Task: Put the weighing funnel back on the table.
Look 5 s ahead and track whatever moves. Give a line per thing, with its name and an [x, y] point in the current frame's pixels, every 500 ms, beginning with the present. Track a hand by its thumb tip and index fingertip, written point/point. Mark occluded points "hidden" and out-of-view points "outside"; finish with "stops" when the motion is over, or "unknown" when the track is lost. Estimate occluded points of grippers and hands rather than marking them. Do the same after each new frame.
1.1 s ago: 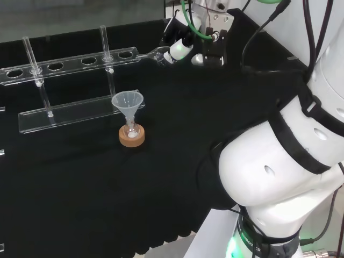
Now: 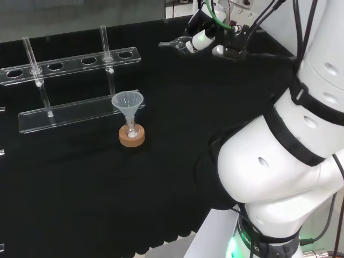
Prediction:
clear glass weighing funnel: [180, 44] [180, 47] [180, 51] [178, 57] [175, 66] [171, 75] [172, 78] [174, 84] [175, 87] stops
white and black robot hand: [188, 49]/[184, 38] [187, 52]/[184, 41] [186, 55]/[184, 44] [184, 60]/[182, 50] [181, 69]/[180, 59] [177, 77]/[176, 68] [177, 81]/[176, 71] [178, 86]/[178, 77] [180, 89]/[179, 80] stops

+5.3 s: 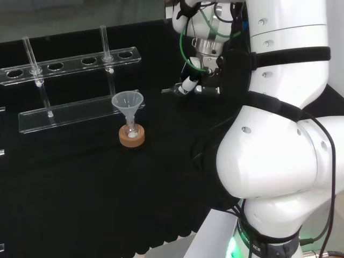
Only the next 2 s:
white and black robot hand: [180, 92]/[180, 83] [181, 92]/[180, 82] [181, 94]/[179, 78] [182, 87]/[180, 68] [183, 77]/[182, 56]

